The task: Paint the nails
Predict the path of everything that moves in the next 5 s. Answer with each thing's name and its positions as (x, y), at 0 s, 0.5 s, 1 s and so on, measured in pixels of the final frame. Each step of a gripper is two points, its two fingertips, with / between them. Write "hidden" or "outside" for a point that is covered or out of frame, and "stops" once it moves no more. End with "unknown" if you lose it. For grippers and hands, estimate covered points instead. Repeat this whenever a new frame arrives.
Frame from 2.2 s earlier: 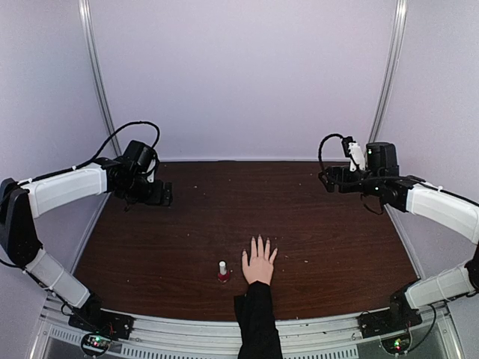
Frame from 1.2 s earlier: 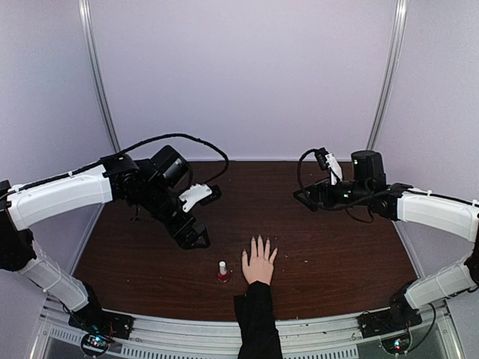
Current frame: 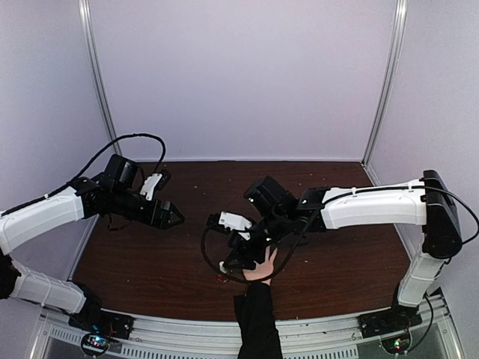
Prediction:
red nail polish bottle with white cap: (223, 273) (223, 273) (223, 272) (227, 259) (244, 224) (259, 206) (251, 206) (248, 204) (247, 202) (243, 194) (240, 186)
robot's left gripper: (166, 216)/(184, 220) (164, 211)/(182, 215) (164, 215)/(182, 218) (161, 214)/(180, 217) (190, 209)/(204, 222) (224, 208)/(234, 230) (240, 205)/(248, 225) (243, 204)/(250, 218) (248, 206)/(251, 212) (246, 198)/(250, 203) (244, 192)/(247, 196)
robot's right gripper: (225, 266)/(229, 247) (219, 275)/(222, 260) (220, 276)/(222, 267) (222, 268)/(223, 265) (254, 198)/(256, 195) (258, 201)/(260, 198) (250, 200)/(252, 198) (247, 200)/(249, 198) (246, 199)/(248, 196) (243, 198)/(250, 191) (241, 181)/(249, 177)

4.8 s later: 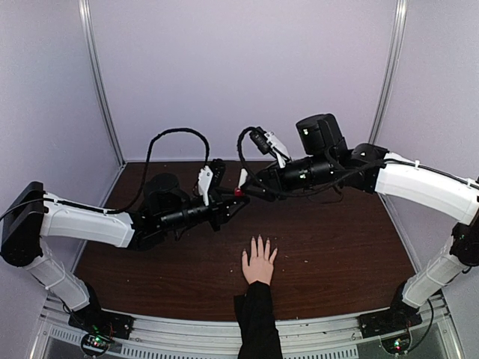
red nail polish bottle with white cap: (239, 187) (240, 186) (240, 185) (240, 185) (240, 184) (241, 183) (243, 179) (242, 181) (246, 182) stops
robot's left gripper: (244, 194)/(248, 199) (243, 192)/(247, 196) (243, 192)/(247, 196) (243, 190)/(249, 196) (244, 191)/(248, 195) (247, 191)/(250, 195) (251, 187)/(252, 193) (251, 185)/(253, 196) (248, 189)/(251, 197) (250, 187)/(253, 194) (249, 185)/(252, 190)
robot's right gripper: (242, 189)/(250, 183) (239, 179)/(246, 176) (239, 178)/(242, 177) (240, 179)/(243, 178) (240, 179)/(243, 178) (240, 179)/(242, 177) (239, 174)/(240, 171) (240, 175)/(240, 173) (243, 176)/(245, 173) (244, 175)/(245, 172) (242, 175)/(247, 168)

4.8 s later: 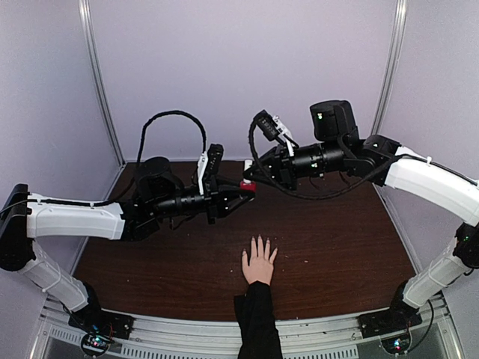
red nail polish bottle with white cap: (248, 181) (243, 178) (240, 175) (238, 172) (239, 169) (242, 166) (246, 167) (248, 169) (246, 171) stops
robot's left gripper: (251, 188)/(253, 193) (244, 184)/(248, 189) (241, 181)/(245, 185) (239, 178)/(243, 182) (239, 179)/(244, 182) (245, 175)/(248, 179) (252, 176)/(252, 181) (256, 179)/(255, 184) (248, 179)/(250, 183) stops
robot's right gripper: (244, 175)/(245, 173) (242, 165)/(249, 160) (239, 164)/(245, 162) (236, 168)/(240, 166) (236, 168)/(239, 167) (240, 164)/(242, 163) (242, 163)/(243, 161) (244, 165)/(244, 162) (252, 158)/(260, 151) (244, 162)/(255, 159) (244, 165)/(246, 164)

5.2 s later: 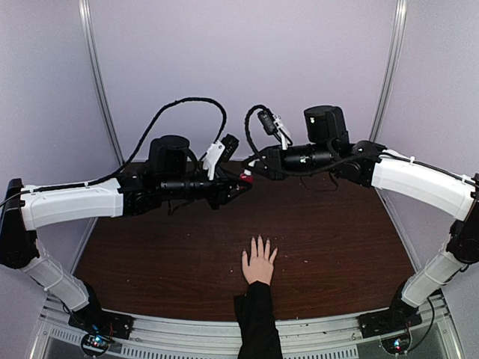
robot's left gripper: (247, 182)/(251, 187) (254, 182)/(255, 186) (258, 183)/(256, 188) (258, 181)/(257, 194) (261, 181)/(262, 190) (264, 178)/(265, 184) (265, 178)/(265, 182) (255, 178)/(258, 181) stops
robot's right gripper: (243, 165)/(246, 164) (245, 162)/(246, 160) (246, 160)/(245, 158) (249, 159)/(249, 157) (247, 152)/(247, 150) (246, 154)/(246, 152) (245, 158)/(246, 151) (250, 159)/(258, 152) (242, 159)/(251, 158) (241, 157)/(244, 157) (240, 157)/(242, 157)

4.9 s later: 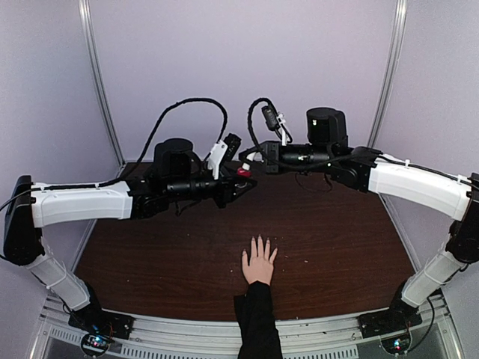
red nail polish bottle with white cap: (244, 169) (248, 167) (250, 171) (248, 171) (239, 164) (236, 160) (235, 162) (239, 165) (243, 170) (241, 166) (238, 163)
robot's left gripper: (253, 180)/(256, 184) (262, 178)/(263, 182) (264, 180)/(263, 185) (262, 180)/(262, 186) (249, 172)/(252, 177) (243, 168)/(248, 173) (243, 170)/(247, 174) (254, 176)/(255, 181) (261, 186)/(259, 192) (253, 173)/(255, 179) (247, 172)/(250, 177)
robot's right gripper: (240, 157)/(242, 157) (242, 153)/(243, 152) (240, 152)/(239, 150) (241, 157)/(241, 149) (244, 149)/(250, 145) (237, 154)/(242, 152) (238, 156)/(240, 155) (240, 159)/(241, 157) (247, 167)/(244, 156) (245, 149)/(248, 142) (239, 153)/(244, 151)

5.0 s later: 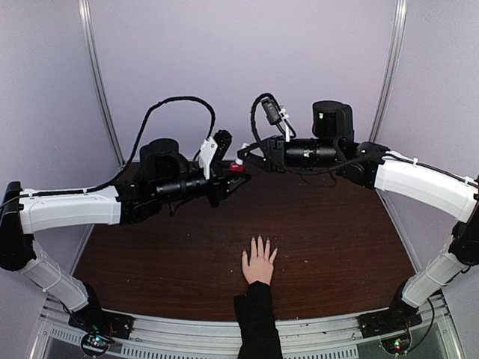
red nail polish bottle with white cap: (238, 163) (238, 163) (244, 165) (246, 165) (250, 169) (251, 170) (243, 162) (238, 159) (237, 161) (237, 162) (242, 162)
robot's left gripper: (246, 172)/(250, 177) (245, 170)/(251, 178) (246, 171)/(251, 178) (247, 170)/(251, 174) (256, 175)/(257, 181) (257, 180)/(259, 185) (245, 167)/(249, 171) (238, 163)/(243, 167) (238, 165)/(243, 169) (237, 167)/(243, 172) (245, 167)/(249, 172)
robot's right gripper: (239, 153)/(244, 152) (241, 153)/(243, 152) (245, 157)/(247, 156) (246, 156)/(247, 154) (249, 160)/(249, 158) (252, 160)/(253, 146) (245, 154)/(256, 148) (237, 156)/(245, 154) (237, 151)/(243, 150) (238, 150)/(240, 150) (240, 149)/(242, 147)

